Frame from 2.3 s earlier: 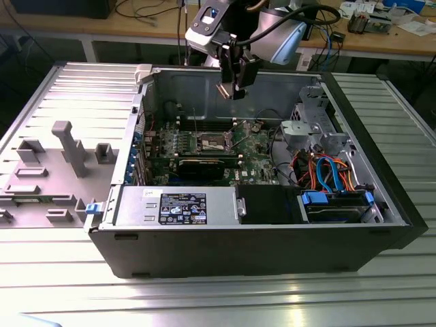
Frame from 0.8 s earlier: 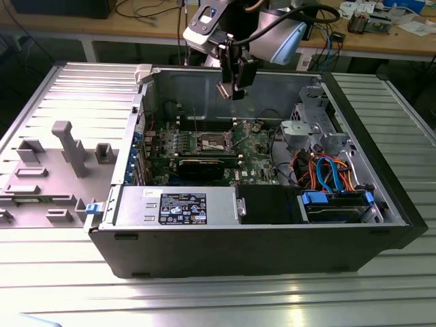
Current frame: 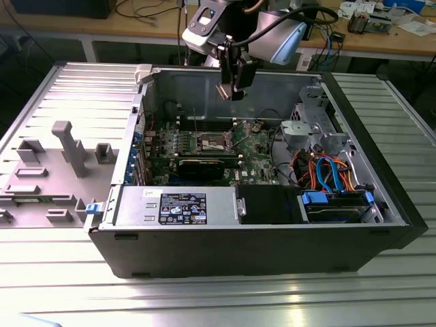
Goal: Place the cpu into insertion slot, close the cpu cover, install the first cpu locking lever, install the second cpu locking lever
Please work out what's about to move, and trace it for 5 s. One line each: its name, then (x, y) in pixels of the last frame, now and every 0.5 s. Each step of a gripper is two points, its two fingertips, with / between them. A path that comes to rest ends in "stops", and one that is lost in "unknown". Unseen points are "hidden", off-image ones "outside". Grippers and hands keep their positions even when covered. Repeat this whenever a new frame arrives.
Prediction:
gripper: (236, 98)/(227, 85) (236, 99)/(227, 86) (236, 100)/(227, 86) (236, 100)/(227, 87) (235, 101)/(227, 88) (235, 101)/(226, 88) (234, 102)/(226, 88) (234, 102)/(226, 89) (234, 103)/(226, 90) (232, 106)/(227, 92) (232, 107)/(227, 93)

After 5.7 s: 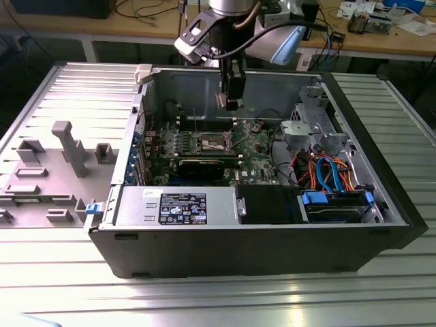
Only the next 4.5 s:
silver CPU chip: (230, 101) (229, 104) (227, 108) (226, 112) (226, 112) (226, 112) (225, 115) (223, 118) (219, 121) (217, 123)
gripper: (231, 109)/(227, 95) (230, 112)/(227, 99) (230, 113)/(226, 99) (228, 120)/(225, 107) (228, 121)/(224, 107) (228, 121)/(224, 107) (227, 121)/(224, 107) (225, 126)/(223, 112) (218, 129)/(216, 115) (217, 130)/(216, 117)

